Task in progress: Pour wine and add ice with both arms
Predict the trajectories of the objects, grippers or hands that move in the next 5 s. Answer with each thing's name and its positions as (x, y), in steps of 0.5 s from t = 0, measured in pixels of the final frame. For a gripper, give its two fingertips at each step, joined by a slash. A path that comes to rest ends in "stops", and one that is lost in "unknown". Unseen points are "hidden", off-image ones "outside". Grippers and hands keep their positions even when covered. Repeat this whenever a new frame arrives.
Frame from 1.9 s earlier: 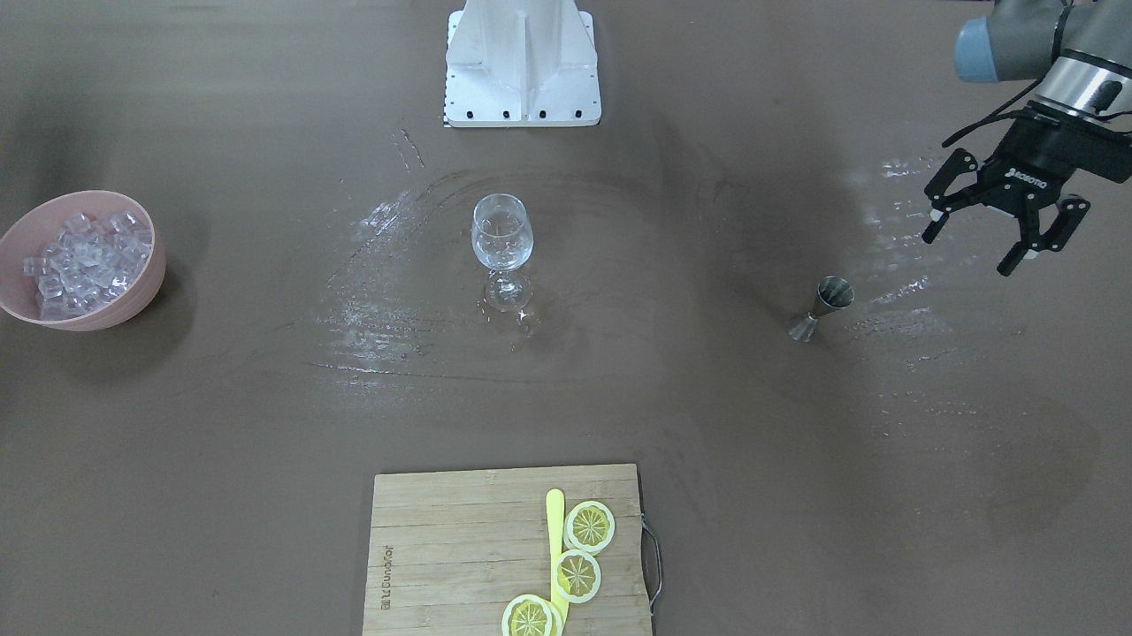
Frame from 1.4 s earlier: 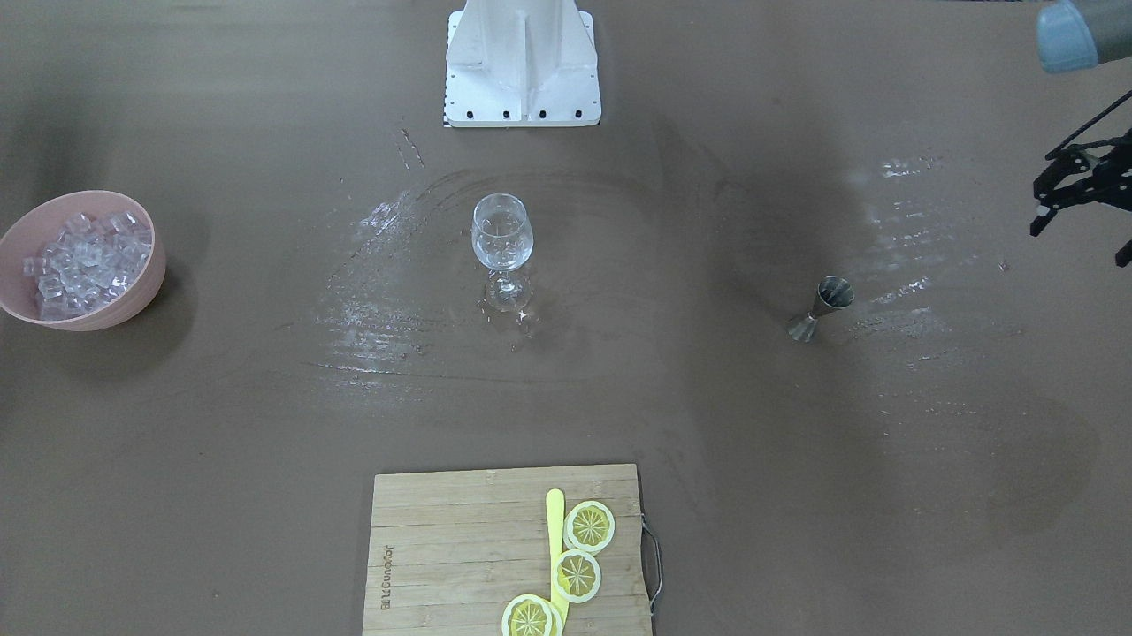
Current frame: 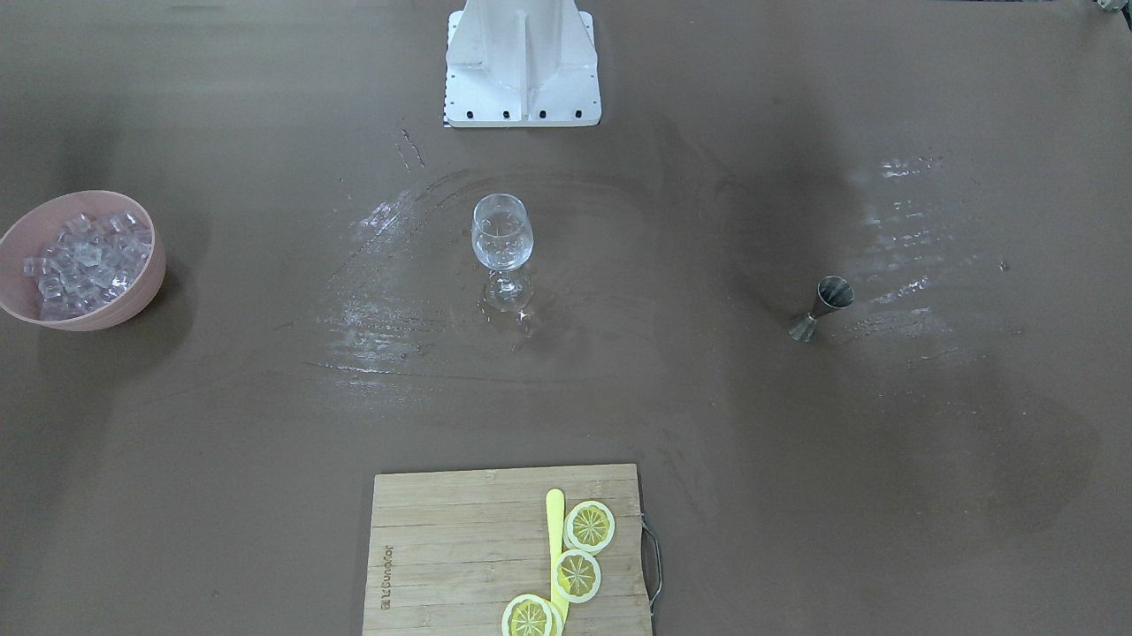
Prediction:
clear ice cube: (87, 254) (87, 254) (87, 254) (87, 254) (87, 254) (88, 255) (93, 256) (97, 257) (128, 263) (233, 283) (316, 270)
robot's right gripper: outside (70, 234)/outside (96, 245)/(29, 251) (102, 258)/(48, 266) (111, 256)/(65, 264) (112, 253)/(68, 260) (108, 255)/(84, 259) (108, 252)/(93, 255) (133, 271)/(116, 276) (228, 297)/(210, 300) (375, 274)/(357, 275)

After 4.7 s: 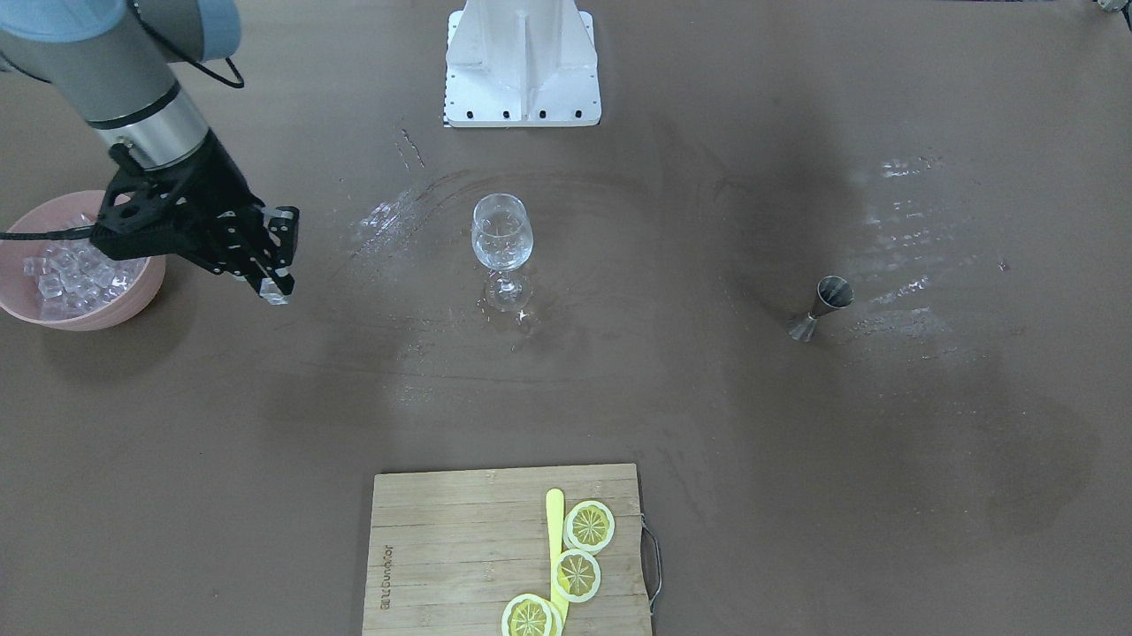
clear ice cube: (274, 291) (343, 256) (413, 221) (482, 185) (489, 190) (493, 197) (497, 204) (499, 217) (500, 229) (502, 242) (502, 244)
robot's right gripper: (289, 293)/(271, 296) (414, 257)/(396, 257) (472, 209)/(454, 208) (497, 188)/(479, 187) (519, 198)/(501, 196) (514, 205)/(497, 203) (508, 210)/(490, 208) (528, 209)/(468, 203) (537, 202)/(461, 196) (489, 222)/(409, 217) (294, 281)/(199, 282)

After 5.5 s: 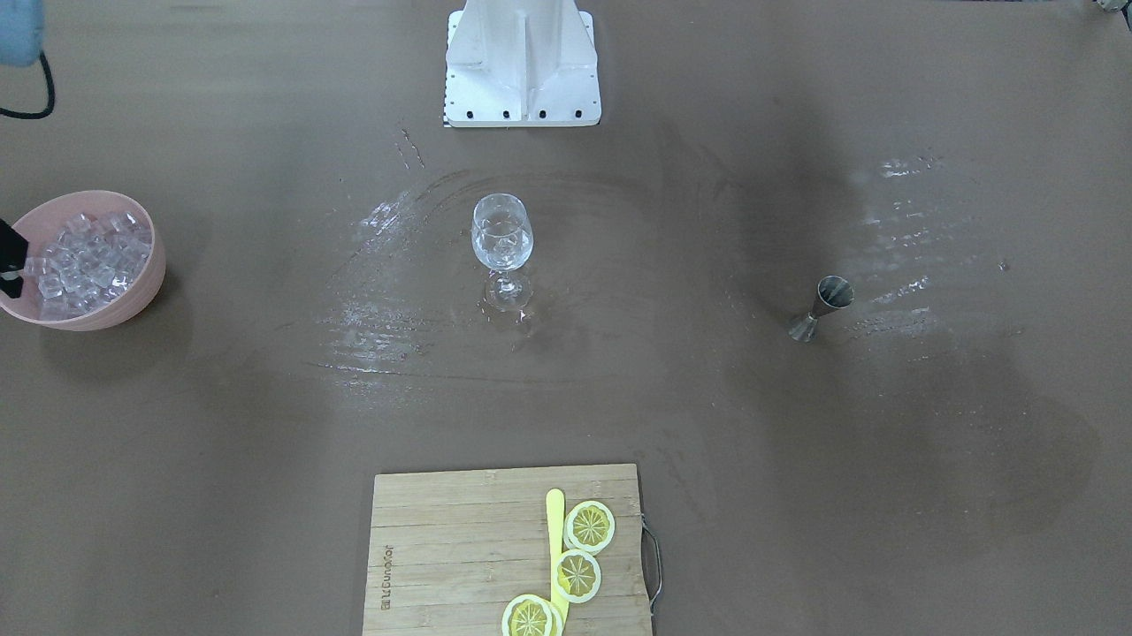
robot's right gripper: (18, 294)/outside outside outside outside outside outside outside outside outside stops

